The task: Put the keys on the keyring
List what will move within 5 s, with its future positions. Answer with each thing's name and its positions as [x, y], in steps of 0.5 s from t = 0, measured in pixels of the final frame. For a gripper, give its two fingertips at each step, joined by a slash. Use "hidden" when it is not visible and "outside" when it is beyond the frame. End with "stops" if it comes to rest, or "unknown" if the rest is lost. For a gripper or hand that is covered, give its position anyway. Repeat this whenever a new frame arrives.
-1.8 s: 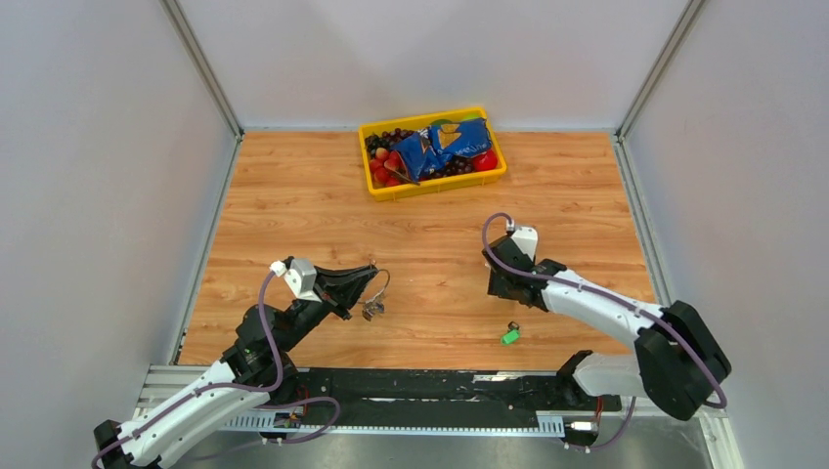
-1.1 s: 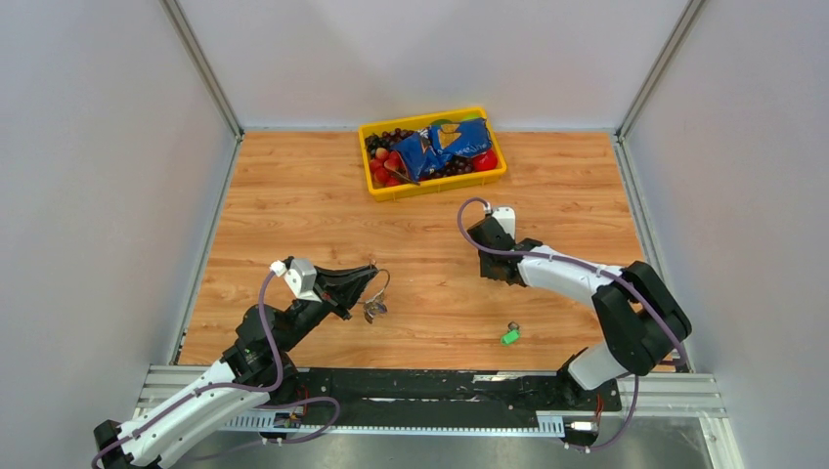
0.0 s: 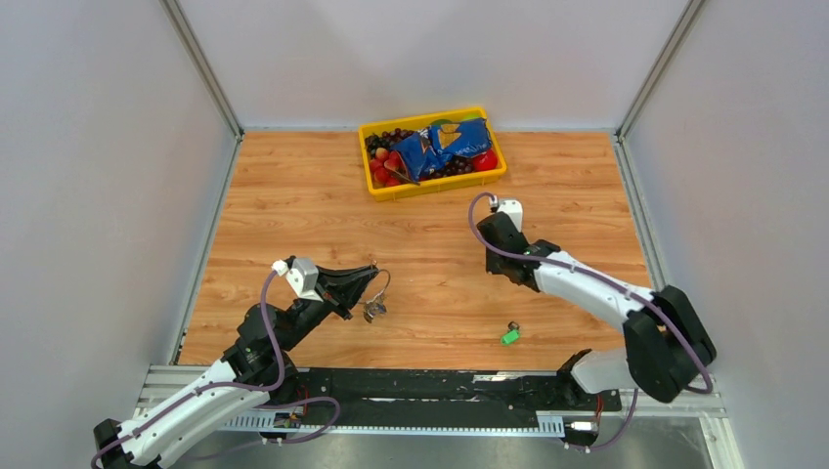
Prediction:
silver key with black tag: hidden hidden [408, 306] [402, 301] [391, 294] [383, 289] [381, 288] [379, 288] [377, 286] [371, 281] [360, 280]
robot's right gripper: [496, 259]/[496, 259] [468, 256]/[468, 256] [429, 283]/[429, 283] [393, 291]/[393, 291] [384, 280]/[384, 280] [381, 281]/[381, 281] [379, 279]/[379, 279] [379, 277]/[379, 277] [377, 275]/[377, 275] [372, 271]/[372, 271] [365, 274]/[365, 274]

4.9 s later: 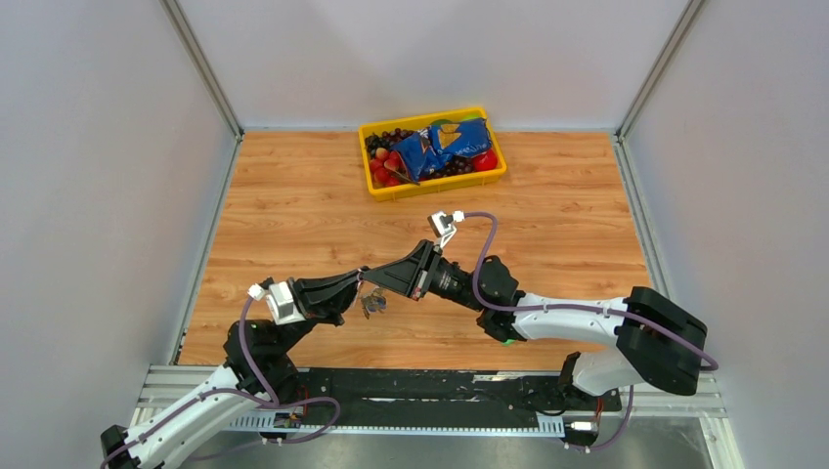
large metal keyring with keys: [373, 297] [372, 295] [371, 293] [370, 293] [371, 296] [373, 298] [376, 297] [381, 295] [383, 301] [381, 309] [378, 317]
silver key with black tag: [360, 280] [358, 280] [357, 280] [356, 279] [360, 281] [367, 282] [371, 284] [373, 285] [369, 289] [367, 296] [362, 304]
robot's left gripper: [368, 270]/[368, 270] [367, 269]/[367, 269] [366, 268]/[366, 268] [365, 267]/[365, 267] [366, 267]/[366, 267] [371, 269]/[371, 269] [375, 272]/[375, 272] [376, 273]/[376, 273] [375, 275]/[375, 275] [375, 281]/[375, 281] [369, 289]/[369, 289]
robot's right gripper: [365, 274]/[365, 274] [363, 272]/[363, 272] [361, 269]/[361, 269] [359, 267]/[359, 267] [356, 262]/[356, 262] [359, 266]/[360, 265] [389, 258]/[392, 255] [399, 271]/[407, 267] [398, 288]/[411, 273] [385, 305]/[392, 287] [391, 307]/[391, 307]

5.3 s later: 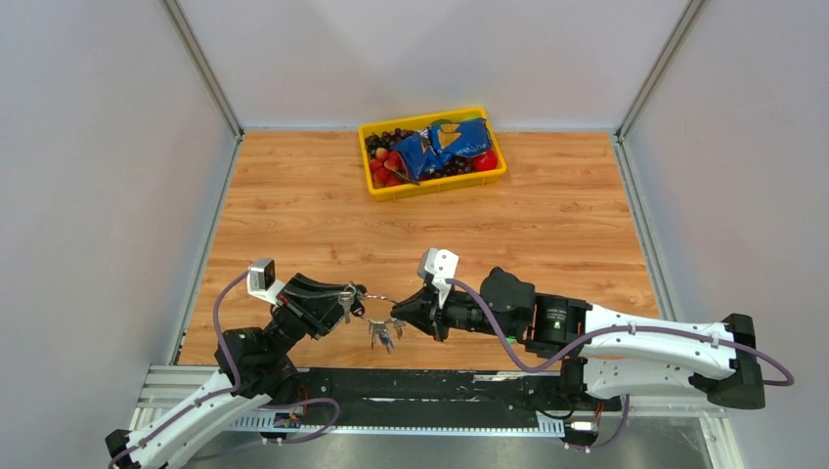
large metal keyring with keys: [381, 321] [396, 338] [412, 320] [429, 301] hidden [481, 253] [462, 253] [451, 262] [444, 263] stops
silver key with black tag: [352, 304] [419, 343] [434, 332] [444, 321] hidden [466, 242] [463, 241] [450, 252] [437, 269] [430, 280] [430, 280]
robot's left gripper: [360, 283]/[358, 287] [347, 263]/[341, 268] [356, 263]/[354, 264] [358, 260]/[364, 262] [375, 269]/[385, 272] [369, 269]/[380, 274] [361, 272]/[372, 277] [356, 271]/[367, 276] [354, 269]/[366, 274] [358, 265]/[372, 270] [355, 262]/[372, 268]
robot's right gripper: [393, 312]/[393, 312] [411, 327]/[411, 327] [426, 315]/[426, 315] [449, 294]/[449, 294] [493, 253]/[493, 253] [474, 267]/[474, 267] [439, 265]/[439, 265] [412, 285]/[430, 277] [443, 278]/[468, 270] [450, 303]/[465, 295] [441, 301]/[452, 295]

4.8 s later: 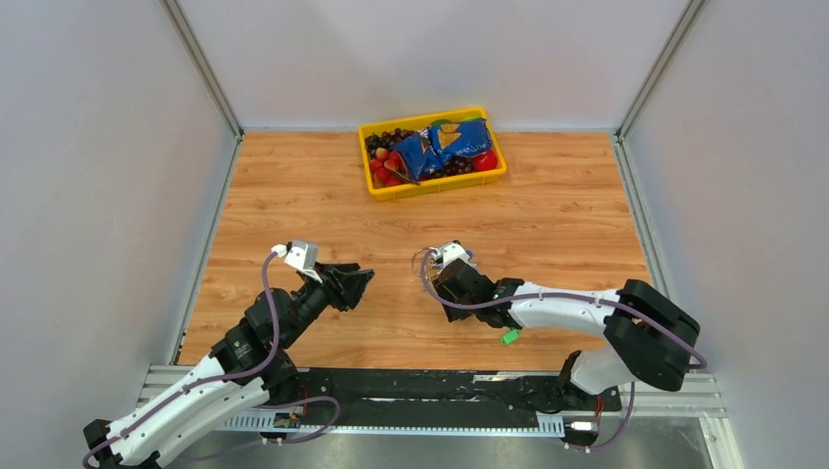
large metal keyring with keys: [439, 264] [439, 264] [439, 264] [434, 275] [428, 288] [424, 292] [418, 289] [409, 290] stops
silver key with black tag: [430, 280] hidden hidden hidden [437, 294] [437, 295] [432, 292] [422, 296] [415, 298] stops
robot's left gripper: [357, 263]/[373, 269] [352, 262]/[370, 269] [352, 264]/[371, 271] [353, 264]/[372, 272] [372, 268]/[385, 278] [390, 268]/[400, 286] [394, 265]/[406, 288] [403, 266]/[415, 290] [406, 260]/[417, 282] [414, 269]/[419, 277] [418, 275]/[418, 276]
robot's right gripper: [446, 306]/[458, 300] [430, 292]/[442, 286] [435, 286]/[439, 284] [440, 289]/[440, 289] [437, 289]/[437, 289] [438, 284]/[438, 284] [429, 279]/[429, 279] [418, 277]/[418, 277] [409, 278]/[409, 278] stops

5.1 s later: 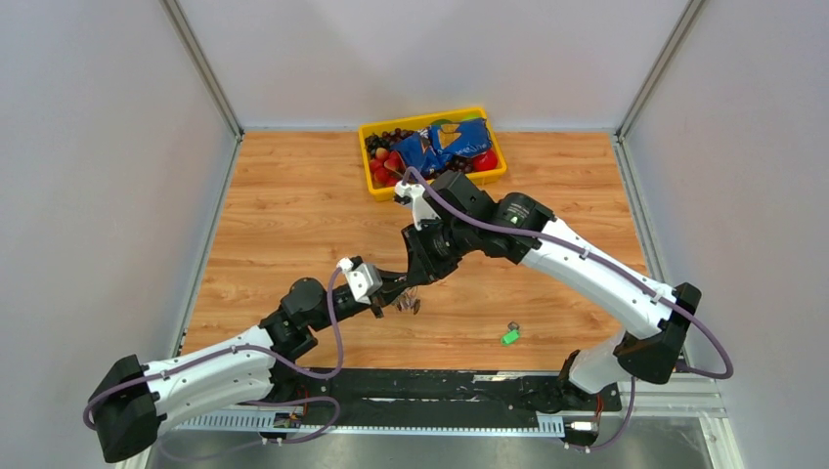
robot's left gripper: [417, 275]/[417, 275] [411, 272]/[412, 273] [411, 267]/[411, 267] [405, 266]/[405, 267] [405, 267]/[406, 268] [404, 267]/[404, 267] [404, 267]/[404, 267] [401, 266]/[403, 270] [394, 261]/[401, 273] stops
robot's right gripper: [408, 283]/[412, 280] [414, 281]/[425, 267] [401, 281]/[410, 267] [396, 275]/[407, 261] [391, 268]/[401, 257] [389, 269]/[394, 262] stops

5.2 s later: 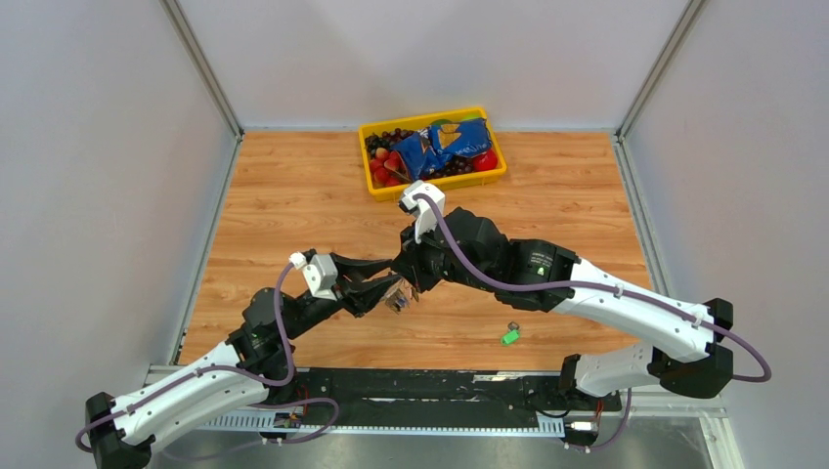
silver key with black tag: [414, 294] [406, 304] [404, 306] [402, 299] stops
robot's left gripper: [393, 260]/[401, 274] [397, 268]/[398, 269] [393, 268]/[393, 268] [389, 259]/[397, 272] [387, 260]/[395, 271] [389, 263]/[391, 266] [386, 266]/[387, 267] [383, 261]/[389, 271] [384, 262]/[388, 269] stops

